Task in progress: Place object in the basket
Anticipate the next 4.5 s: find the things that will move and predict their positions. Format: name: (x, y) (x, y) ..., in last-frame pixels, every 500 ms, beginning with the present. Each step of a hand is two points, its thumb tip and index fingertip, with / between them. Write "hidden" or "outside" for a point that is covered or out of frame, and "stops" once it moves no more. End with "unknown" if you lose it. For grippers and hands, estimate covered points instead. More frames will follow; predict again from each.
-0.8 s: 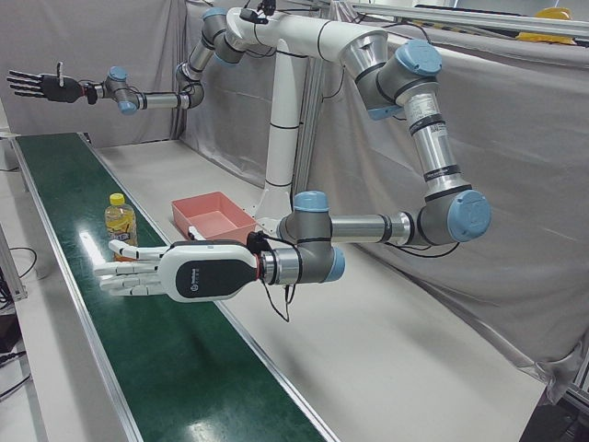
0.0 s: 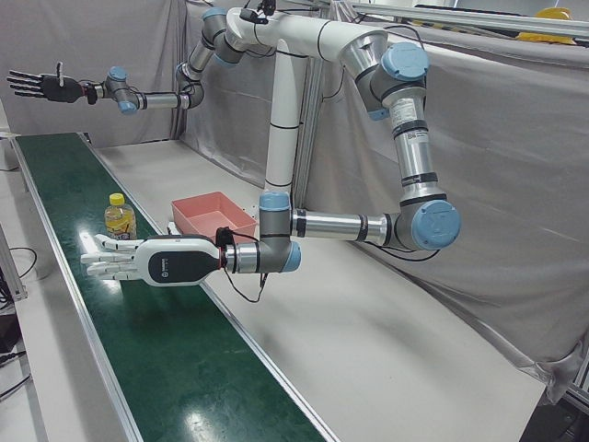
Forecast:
yellow-capped drink bottle: (121, 235) (121, 235) (121, 235) (121, 235) (123, 231) (125, 226) (137, 210) (157, 187) (179, 188) (200, 190)
right robot hand: (171, 224)/(96, 237) (164, 219)/(92, 232) (157, 214)/(87, 228) (151, 208)/(83, 224) (146, 206)/(90, 217) (141, 203)/(98, 210) (150, 189)/(115, 193) (168, 170)/(138, 172) (190, 171)/(161, 175) (212, 172)/(185, 179)

